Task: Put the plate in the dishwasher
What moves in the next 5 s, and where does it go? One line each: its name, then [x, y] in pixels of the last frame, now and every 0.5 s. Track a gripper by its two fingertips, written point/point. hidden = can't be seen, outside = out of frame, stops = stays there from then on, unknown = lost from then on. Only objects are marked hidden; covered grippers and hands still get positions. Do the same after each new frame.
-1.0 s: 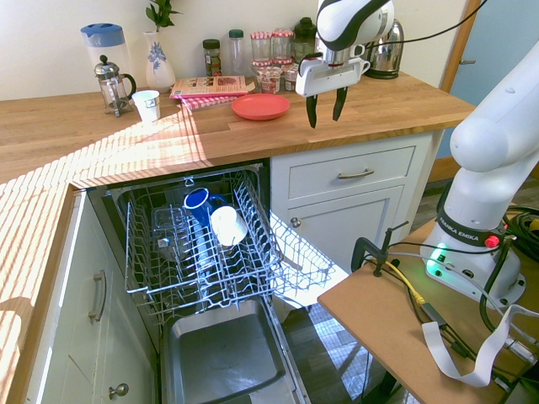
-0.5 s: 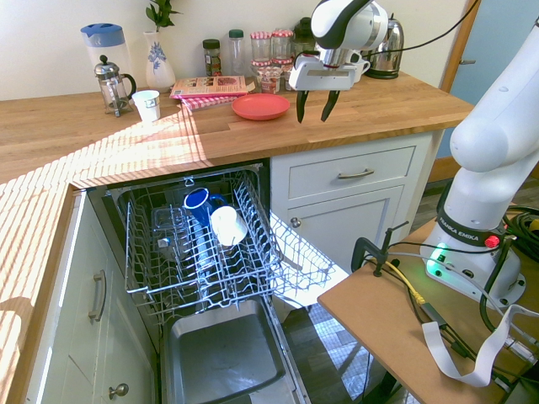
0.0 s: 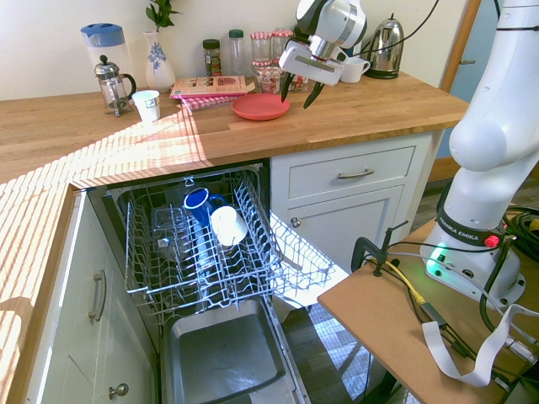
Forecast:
red plate: [260, 107] [260, 107] [259, 107] [254, 107] [249, 108] [217, 145] [184, 183] [172, 211] [176, 230] [181, 246] [181, 259]
gripper: [308, 105]/[286, 100] [296, 109]/[276, 100] [288, 110]/[272, 103] [282, 110]/[275, 107] [276, 102]/[276, 102] [217, 46]/[217, 46] [184, 129]/[184, 129] [163, 189]/[163, 189] [153, 195]/[153, 195] [171, 205]/[171, 211] [168, 175]/[166, 192]

